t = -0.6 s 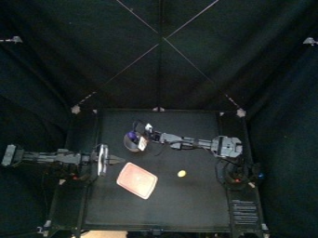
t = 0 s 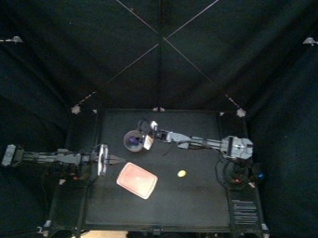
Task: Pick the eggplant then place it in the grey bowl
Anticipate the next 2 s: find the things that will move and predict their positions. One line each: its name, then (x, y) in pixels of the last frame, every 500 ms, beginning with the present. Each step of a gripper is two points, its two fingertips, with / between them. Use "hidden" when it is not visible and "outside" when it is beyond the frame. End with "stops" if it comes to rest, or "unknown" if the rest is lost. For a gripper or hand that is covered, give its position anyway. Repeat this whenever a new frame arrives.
right gripper: (135, 140)/(138, 130) (169, 143)/(169, 134) (194, 154)/(194, 145) (195, 164)/(195, 155) (194, 165)/(194, 156)

